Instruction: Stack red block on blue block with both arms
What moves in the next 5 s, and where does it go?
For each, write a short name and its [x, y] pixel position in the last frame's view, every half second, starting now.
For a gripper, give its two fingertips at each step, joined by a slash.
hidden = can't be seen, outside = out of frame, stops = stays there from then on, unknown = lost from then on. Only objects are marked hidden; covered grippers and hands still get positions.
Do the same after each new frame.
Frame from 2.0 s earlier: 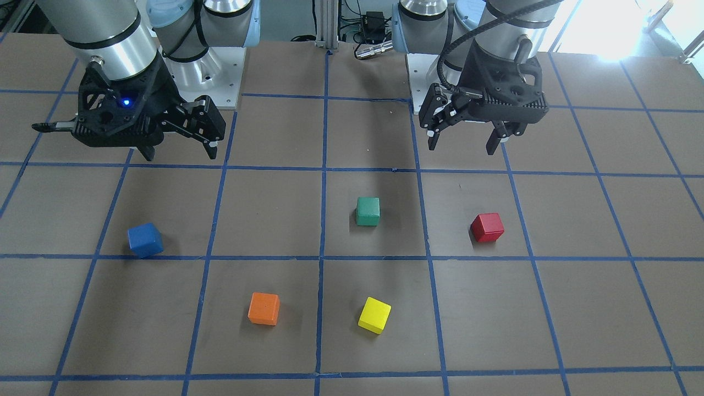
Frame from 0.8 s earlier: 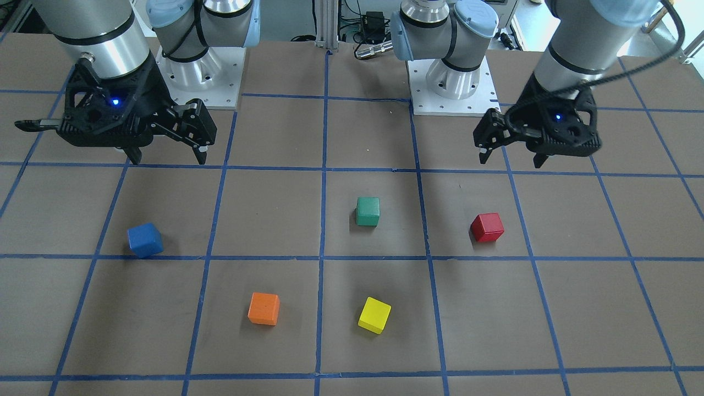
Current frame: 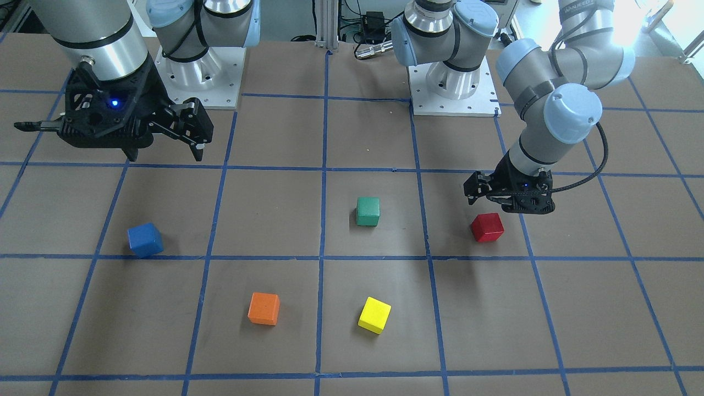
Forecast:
red block: [487, 228] [487, 228] [487, 228] [476, 234] [456, 245] [403, 243] [331, 235] [293, 231] stops
robot's left gripper: [509, 203]/[471, 201] [510, 213]/[474, 212] [507, 222]/[472, 221] [503, 224]/[481, 224] [493, 240]/[469, 239] [391, 242]/[366, 239] [321, 233]/[298, 230] [305, 229]/[283, 226] [312, 225]/[276, 220] [359, 228]/[317, 224] [435, 208]/[388, 206]
robot's right gripper: [198, 156]/[138, 156] [198, 156]/[138, 157] [198, 156]/[139, 156] [199, 155]/[141, 156] [199, 155]/[141, 155] [198, 155]/[139, 155] [196, 155]/[137, 155] [193, 155]/[134, 155] [194, 155]/[135, 155] [206, 156]/[150, 155] [251, 170]/[200, 169]

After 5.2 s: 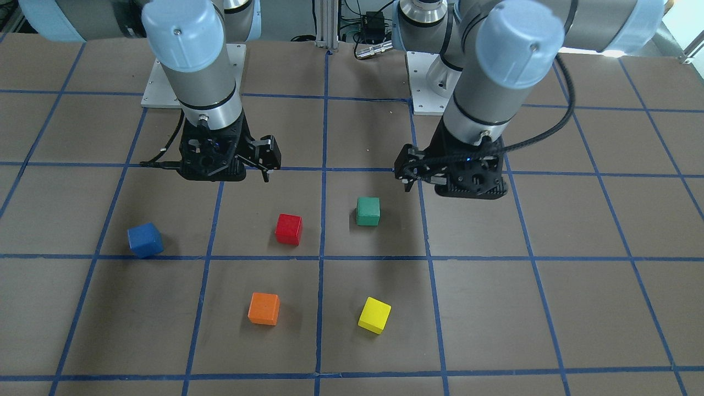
red block: [288, 229] [288, 229] [288, 229] [288, 230] [289, 231] [290, 232] [255, 229] [212, 225] [182, 227] [154, 230] [132, 231]
robot's left gripper: [457, 190]/[408, 188] [496, 149]/[445, 144] [496, 143]/[446, 137] stops
robot's right gripper: [264, 177]/[215, 176] [281, 207]/[240, 205] [297, 223]/[259, 220] [304, 229]/[266, 225] [306, 232]/[270, 227] [304, 235]/[281, 231] [293, 235]/[270, 232] [229, 229]/[204, 226] [157, 225]/[129, 228] [140, 229]/[112, 234] [144, 229]/[117, 235]

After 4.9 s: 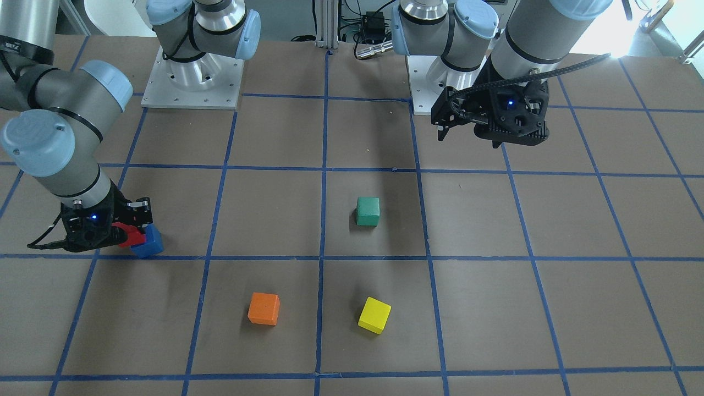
robot's left gripper: [491, 143]/[442, 137] [491, 143]/[442, 137] [492, 143]/[442, 137] [492, 143]/[442, 137] [492, 143]/[442, 137] [492, 143]/[442, 137] [491, 144]/[442, 138] [491, 145]/[442, 139] [489, 142]/[439, 135] [489, 138]/[439, 131] [504, 159]/[451, 154]
robot's right gripper: [143, 231]/[116, 236] [148, 226]/[122, 233] [150, 228]/[123, 236] [150, 230]/[124, 239] [151, 231]/[125, 239] [152, 230]/[125, 239] [153, 227]/[111, 240] [143, 217]/[91, 228] [187, 180]/[129, 184] [190, 169]/[130, 172] [192, 169]/[133, 172]

